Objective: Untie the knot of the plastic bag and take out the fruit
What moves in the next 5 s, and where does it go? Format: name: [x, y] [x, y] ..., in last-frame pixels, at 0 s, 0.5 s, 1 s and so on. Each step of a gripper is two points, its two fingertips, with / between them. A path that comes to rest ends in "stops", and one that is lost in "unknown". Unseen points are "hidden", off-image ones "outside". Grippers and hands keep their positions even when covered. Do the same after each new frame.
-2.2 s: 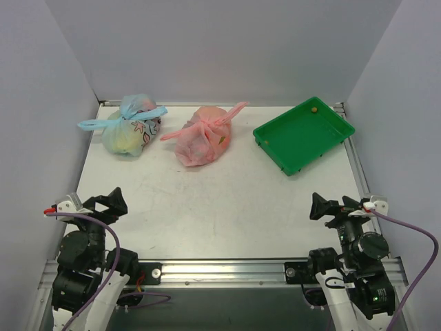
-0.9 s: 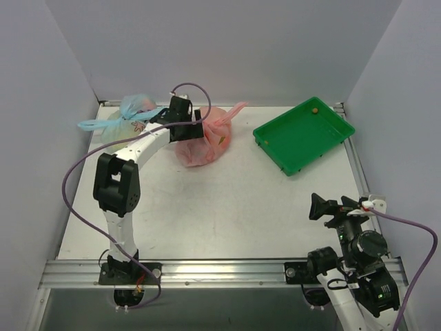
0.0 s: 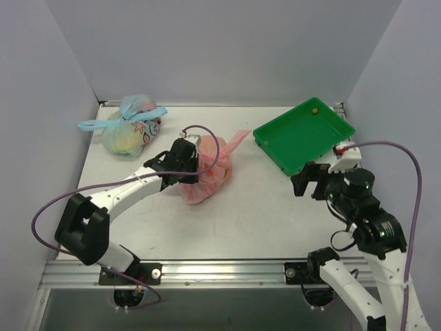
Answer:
pink plastic bag: [206, 169] [206, 200] [205, 202] [205, 196] [208, 193] [209, 194] [209, 195] [209, 193] [205, 190] [194, 188] [196, 189]
robot's left gripper: [197, 178]/[197, 178] [191, 212]/[191, 212] [189, 213]/[189, 213] [175, 200]/[175, 200] [158, 185]/[162, 182] [167, 173]/[188, 177] [178, 185]/[199, 192] [174, 183]/[174, 183] [180, 157]/[180, 157] [166, 157]/[166, 157] [162, 162]/[162, 162]
robot's right gripper: [291, 176]/[320, 175] [230, 165]/[253, 157] [203, 186]/[219, 178] [236, 182]/[237, 181] [254, 190]/[255, 190] [231, 181]/[252, 174] [218, 176]/[231, 171] [237, 181]/[239, 181] [242, 184]/[243, 184] [211, 229]/[220, 213] [222, 163]/[238, 152]

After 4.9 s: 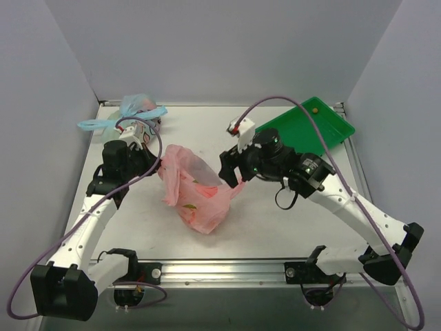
pink plastic bag: [197, 189] [194, 191] [189, 195] [189, 193] [189, 193] [189, 193] [189, 195] [188, 199] [190, 197] [200, 189] [208, 180]
robot's left gripper: [162, 161]/[162, 161] [161, 169]/[161, 169] [161, 176]/[163, 175] [132, 151]/[153, 144] [137, 184]/[158, 178] [145, 196]/[165, 190] [156, 201]/[177, 196] [160, 209]/[165, 208] [164, 204]/[167, 203] [157, 204]/[164, 201] [161, 176]/[180, 172]
robot's right gripper: [219, 175]/[235, 161] [194, 190]/[206, 180] [174, 227]/[182, 214] [209, 162]/[223, 156] [185, 189]/[201, 183] [203, 178]/[204, 178] [188, 182]/[201, 178] [174, 195]/[188, 188] [177, 189]/[183, 185] [225, 164]/[227, 164] [233, 157]/[234, 157]

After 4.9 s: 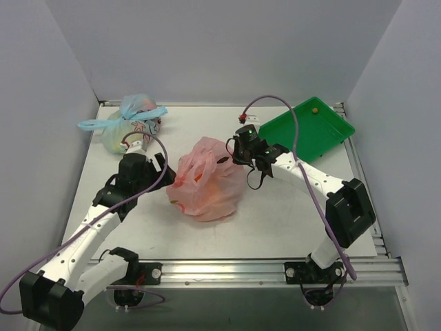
orange: hidden hidden hidden hidden hidden [197, 204] [199, 202] [209, 198] [205, 197] hidden hidden
orange: [198, 179] [201, 179] hidden hidden [201, 188] [201, 188] [200, 185] [203, 182] [201, 179] [199, 175] [201, 179]
robot's left gripper: [156, 179]/[175, 174] [195, 176]/[214, 183] [206, 209]/[221, 219] [201, 227]/[217, 237] [202, 197]/[222, 207] [178, 186]/[201, 189] [183, 171]/[206, 173] [186, 163]/[186, 163] [185, 156]/[185, 156] [185, 161]/[187, 161] [173, 164]/[194, 162]
robot's right gripper: [234, 156]/[235, 156] [229, 159]/[230, 159] [227, 157]/[228, 157] [229, 140]/[234, 141] [219, 162]/[235, 161] [228, 183]/[236, 183] [234, 191]/[236, 191] [250, 203]/[251, 203] [224, 171]/[236, 168] [203, 217]/[211, 210] [202, 230]/[212, 219]

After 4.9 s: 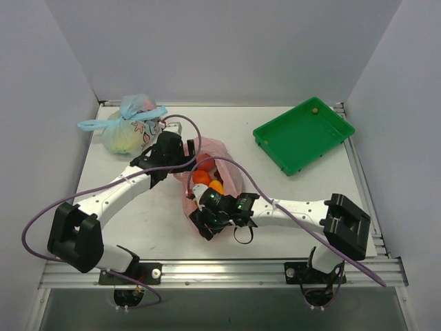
pink plastic bag: [212, 182] [209, 183] [206, 184] [205, 185] [203, 180] [209, 168] [209, 168] [209, 168] [208, 171] [206, 179] [207, 184]
orange: hidden [202, 201] [201, 201] [196, 203] [201, 189] [245, 138] [295, 140] [297, 149] stops
yellow mango: [216, 190] [214, 193] hidden hidden hidden [210, 181] [210, 181] [210, 181] [209, 182] [211, 191] [214, 194]
orange: [201, 179] [200, 180] [198, 181] hidden hidden [205, 167] [205, 167] [205, 167] [204, 169] [202, 174] [203, 177]
red fruit: [205, 162] [204, 164] [202, 165] hidden hidden [214, 154] [214, 154] [214, 154] [213, 154] [205, 162] hidden
robot's left gripper: [174, 164]/[195, 163] [161, 173]/[183, 170] [174, 207]/[194, 206] [178, 215]/[184, 214] [181, 201]/[181, 201] [184, 177]/[184, 177] [184, 178]/[184, 178] [184, 178]/[184, 178] [183, 183]/[183, 183] [185, 199]/[185, 199] [191, 209]/[191, 209]
robot's right gripper: [202, 233]/[211, 223] [214, 197]/[227, 188] [198, 195]/[212, 186] [190, 208]/[205, 197] [193, 192]/[208, 182] [241, 138]/[259, 134] [292, 135]/[308, 141] [287, 135]/[308, 143] [219, 159]/[239, 153] [215, 200]/[225, 195] [228, 215]/[234, 213]

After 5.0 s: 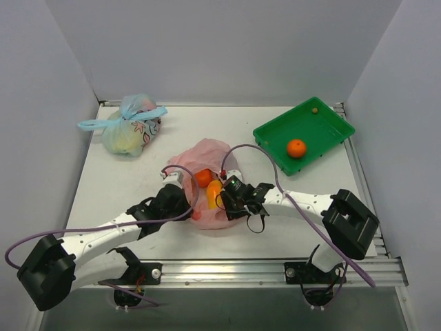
yellow mango: [214, 194] [216, 197] [215, 197] [214, 199] [213, 199] [212, 199] [209, 201] [223, 187] [276, 144] [275, 137] [276, 136]
robot's right gripper: [228, 215]/[235, 213] [209, 194]/[229, 186] [208, 196]/[226, 191] [205, 198]/[227, 191] [200, 194]/[219, 187] [203, 194]/[218, 190] [201, 199]/[215, 194] [213, 182]/[227, 177] [282, 134]/[297, 139] [280, 127]/[301, 135] [238, 153]/[261, 149]

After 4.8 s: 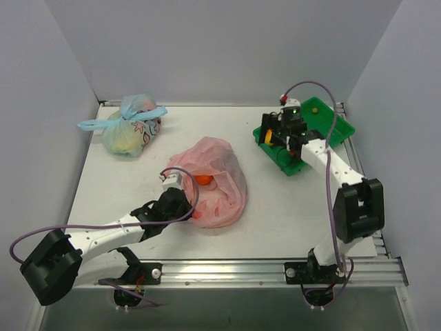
orange: [203, 177] [203, 177] [203, 177] [203, 178] [203, 180] [212, 190] [266, 147] [294, 139] [310, 135] stops
robot's left gripper: [193, 208]/[193, 208] [192, 208]/[192, 208] [192, 207]/[192, 207] [193, 208]/[193, 208] [192, 209]/[192, 209] [190, 209]/[190, 209] [191, 211]/[191, 211] [193, 213]/[193, 213] [193, 213]/[196, 213] [182, 207]/[198, 205] [180, 203]/[197, 201]
robot's right gripper: [260, 137]/[283, 139] [208, 189]/[225, 179] [197, 188]/[214, 180] [190, 174]/[210, 168] [192, 176]/[206, 172] [203, 185]/[217, 179] [262, 135]/[279, 137] [310, 116]/[324, 124] [288, 122]/[310, 131] [221, 164]/[244, 158] [241, 180]/[246, 179]

